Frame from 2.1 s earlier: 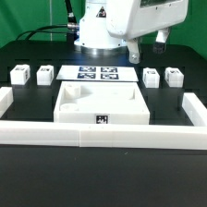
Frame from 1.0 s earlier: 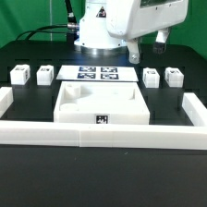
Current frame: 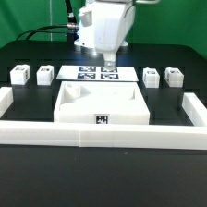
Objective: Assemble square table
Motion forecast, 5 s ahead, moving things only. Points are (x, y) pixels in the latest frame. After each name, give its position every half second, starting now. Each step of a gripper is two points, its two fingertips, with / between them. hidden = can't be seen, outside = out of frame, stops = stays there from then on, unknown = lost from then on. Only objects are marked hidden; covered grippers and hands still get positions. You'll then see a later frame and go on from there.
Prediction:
white square tabletop: (102, 102) (102, 102) (102, 102) (102, 104) (105, 105) (105, 106) (128, 108) (148, 107) (151, 108) stops
gripper: (108, 68)/(112, 57) (109, 70)/(104, 59) (97, 96)/(94, 82) (97, 99)/(94, 88) (95, 94)/(95, 93) (95, 94)/(95, 93) (120, 98)/(120, 97) (140, 96)/(139, 95) (139, 99)/(138, 95) (140, 105)/(137, 90) (140, 105)/(137, 90)

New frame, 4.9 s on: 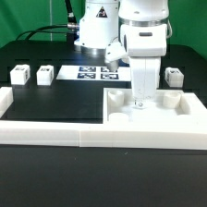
gripper: (140, 105)/(137, 90) (147, 84)/(150, 71) (172, 77)/(188, 68) (174, 72)/(199, 68) (172, 72)/(199, 69) (172, 72)/(199, 70) (172, 71)/(198, 69) (168, 74)/(193, 73) (166, 75)/(189, 74) (172, 75)/(183, 75) (172, 71)/(183, 70)

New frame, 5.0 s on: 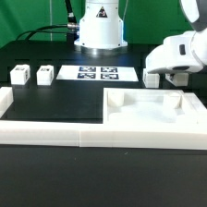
white table leg: (177, 76) (173, 46) (176, 37) (179, 35) (180, 52) (175, 65) (184, 75) (190, 86) (191, 92) (189, 94) (187, 97)
gripper: (172, 71)/(183, 70) (166, 37)/(178, 36) (168, 36)/(181, 34) (170, 29)/(186, 27) (165, 51)/(182, 49) (158, 58)/(175, 58) (172, 68)/(189, 67) (183, 82)/(199, 80) (182, 88)/(198, 86) (181, 92)/(197, 90) (175, 93)/(203, 89)

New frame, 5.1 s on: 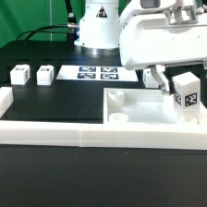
white table leg: (187, 97) (186, 97) (186, 97) (186, 97) (186, 97) (186, 97) (188, 97) (191, 98) (189, 97) (189, 97) (192, 97)
gripper: (172, 93)/(205, 89) (171, 93)/(205, 89) (171, 93)/(205, 89) (162, 83)/(199, 79) (172, 82)/outside (171, 96)/outside (179, 95)/(205, 88) (182, 93)/(202, 91) (179, 90)/(197, 93) (186, 89)/(199, 94) (194, 89)/(204, 95)

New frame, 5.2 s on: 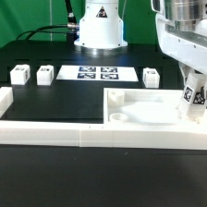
gripper: (193, 89)/(205, 96) (180, 86)/outside (172, 92)/outside (178, 95)/outside (181, 94)/(201, 95) (182, 93)/(194, 98) (183, 92)/(196, 99) (177, 89)/outside (174, 92)/outside (172, 93)/outside (181, 92)/(200, 93)

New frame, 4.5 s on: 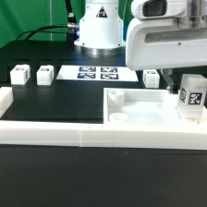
gripper: (172, 93)/outside (181, 92)/(200, 93) (187, 91)/(199, 95) (192, 91)/(200, 96) (176, 91)/outside (170, 92)/outside (175, 95)/(205, 93) (181, 93)/(200, 94) (183, 92)/(196, 97) (184, 92)/(197, 98) (174, 92)/outside

